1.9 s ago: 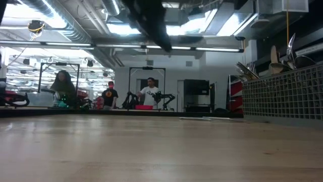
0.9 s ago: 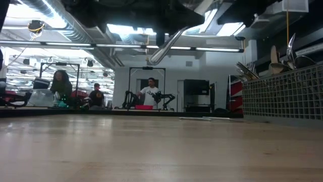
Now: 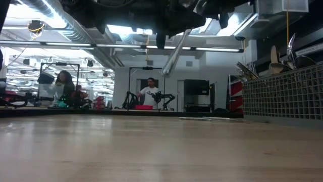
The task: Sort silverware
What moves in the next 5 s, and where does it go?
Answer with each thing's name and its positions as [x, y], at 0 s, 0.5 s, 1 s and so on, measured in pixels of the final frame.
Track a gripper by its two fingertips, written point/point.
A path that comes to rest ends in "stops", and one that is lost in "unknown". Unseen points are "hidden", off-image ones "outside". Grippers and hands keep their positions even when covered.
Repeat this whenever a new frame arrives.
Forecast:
silver table knife: [188, 31] [193, 32] [196, 34] [212, 32] [249, 24] [254, 41] [258, 54] [262, 65] [270, 79] stops
robot's left gripper: [206, 22]/[206, 22] [205, 25]/[205, 25] [205, 26]/[205, 26] [216, 17]/[216, 17] [249, 5]/[249, 5] [256, 25]/[256, 25] [262, 38]/[262, 38] [263, 44]/[263, 44] [259, 45]/[262, 44] [254, 46]/[258, 43] [223, 62]/[224, 61]
robot's right gripper: [185, 14]/[186, 15] [173, 11]/[173, 12] outside outside outside outside outside outside outside outside outside

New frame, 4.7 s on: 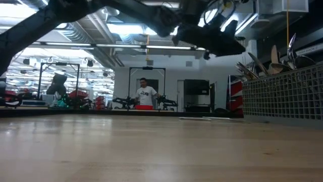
silver table knife: [205, 119] [205, 119] [205, 119] [205, 119] [203, 120] [200, 120] [192, 122] [191, 123] [205, 114] [218, 105] [229, 77]
robot's left gripper: [244, 52]/[247, 50] [203, 82]/[204, 81] [200, 103]/[200, 104] [208, 114]/[209, 116] [197, 125]/[198, 126] [192, 133]/[193, 134] [175, 136]/[176, 137] [173, 135]/[174, 136] [181, 122]/[182, 121] [202, 112]/[203, 111] [246, 57]/[247, 54]

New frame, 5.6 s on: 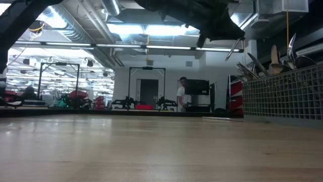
silver table knife: [241, 36] [240, 26] [244, 19] [251, 19] [253, 27] [251, 34] [249, 37] [252, 51] [253, 53] [253, 55] [256, 65]
robot's left gripper: [243, 36]/[244, 35] [239, 24]/[241, 22] [248, 11]/[249, 10] [253, 20]/[254, 19] [254, 26]/[256, 25] [253, 33]/[254, 32] [249, 36]/[251, 35] [254, 49]/[255, 48] [254, 51]/[256, 50] stops
robot's right gripper: outside outside outside [243, 1]/[243, 1] [237, 6]/[237, 6] [235, 11]/[235, 11] [236, 11]/[236, 12] [236, 12]/[236, 12] outside [224, 1]/[225, 1] [224, 15]/[225, 15]

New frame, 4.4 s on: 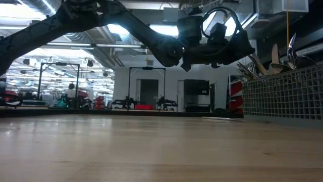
silver table knife: [253, 53] [255, 63] [258, 72] [260, 76] [262, 80] [263, 83] stops
robot's left gripper: [254, 51]/[256, 51] [255, 52]/[256, 51] [255, 54]/[257, 53] [254, 55]/[258, 53] [255, 49]/[262, 46] [244, 44]/[250, 42] [219, 65]/[222, 65] [212, 86]/[214, 87] [206, 96]/[210, 95] [163, 80]/[163, 77] [125, 94]/[125, 91]
robot's right gripper: outside [223, 14]/[223, 14] [225, 18]/[225, 18] [226, 19]/[226, 19] [227, 21]/[227, 21] [229, 8]/[229, 8] [228, 3]/[228, 3] [229, 1]/[229, 2] [228, 17]/[228, 17] [212, 30]/[213, 30] [195, 63]/[199, 64]

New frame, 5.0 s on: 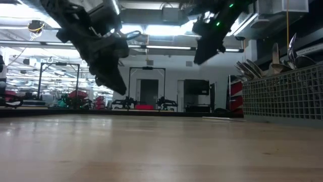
silver table knife: [226, 119] [226, 119] [226, 119] [226, 119] [226, 119] [227, 120] [234, 124] [239, 126] stops
robot's left gripper: [125, 94]/[125, 91] [125, 96]/[125, 93] [126, 95]/[126, 92] [126, 94]/[126, 92] [126, 95]/[126, 92] [126, 95]/[126, 92] [126, 95]/[126, 92] [120, 91]/[119, 87] [133, 50]/[129, 41] [190, 49]/[191, 44] [217, 105]/[220, 105]
robot's right gripper: [195, 63]/[199, 64] [206, 97]/[209, 96] [209, 109]/[213, 108] [215, 116]/[217, 113] [222, 121]/[224, 118] [223, 124]/[225, 121] [221, 124]/[223, 125] [218, 122]/[220, 123] [202, 60]/[204, 62] [235, 16]/[232, 21] outside

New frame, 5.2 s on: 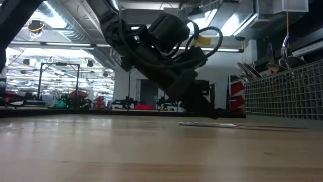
silver table knife: [241, 126] [240, 126] [239, 126] [232, 125] [209, 125] [176, 125] [148, 125] [150, 125] [151, 126] [152, 126] [154, 126]
robot's left gripper: [215, 117]/[217, 118] [208, 123]/[210, 124] [215, 118]/[217, 118] [202, 134]/[204, 135] [172, 141]/[173, 142] [111, 133]/[110, 133] [114, 133]/[113, 134] [122, 132]/[120, 134] [125, 131]/[124, 132] [128, 126]/[127, 127] [131, 123]/[131, 123]
robot's right gripper: outside outside outside outside outside outside outside [206, 25]/[203, 33] [206, 35]/[202, 43] [211, 59]/[206, 66] [214, 92]/[207, 90]

